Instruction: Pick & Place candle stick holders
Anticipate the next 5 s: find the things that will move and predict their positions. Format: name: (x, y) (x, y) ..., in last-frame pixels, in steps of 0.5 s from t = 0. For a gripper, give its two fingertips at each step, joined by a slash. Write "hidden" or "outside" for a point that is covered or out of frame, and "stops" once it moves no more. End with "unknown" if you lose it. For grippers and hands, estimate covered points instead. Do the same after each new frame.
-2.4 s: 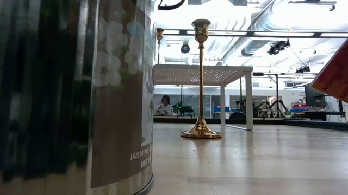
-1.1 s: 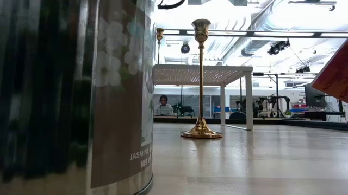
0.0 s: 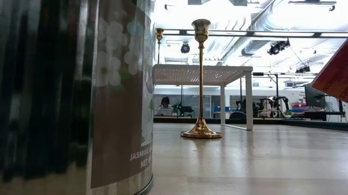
robot's left gripper: (103, 53)/(103, 53) (103, 48)/(103, 48) (113, 3)/(113, 3) outside outside outside stops

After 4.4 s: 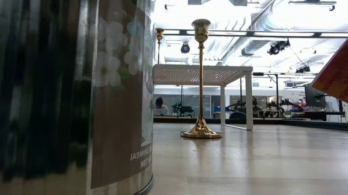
ribbed glass candle jar with orange tag: hidden hidden hidden hidden (163, 0) (167, 0) (169, 0) (170, 0) (170, 0) (170, 0) (173, 0)

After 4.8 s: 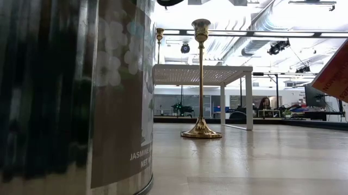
ribbed glass candle jar with orange tag: (170, 0) (178, 0) (186, 0) (191, 3) (194, 7) (195, 19) (195, 36) (195, 45) (194, 52) (192, 52) (191, 51)
robot's right gripper: outside outside outside outside outside (183, 3)/(192, 13) (184, 30)/(194, 36) (183, 33)/(192, 39) (181, 46)/(191, 52) (181, 48)/(190, 55) (184, 54)/(193, 62)

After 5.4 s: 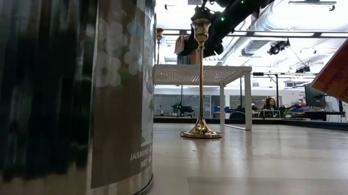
robot's right gripper: (182, 51)/(191, 58) (193, 28)/(200, 38) outside outside outside outside outside outside outside stops

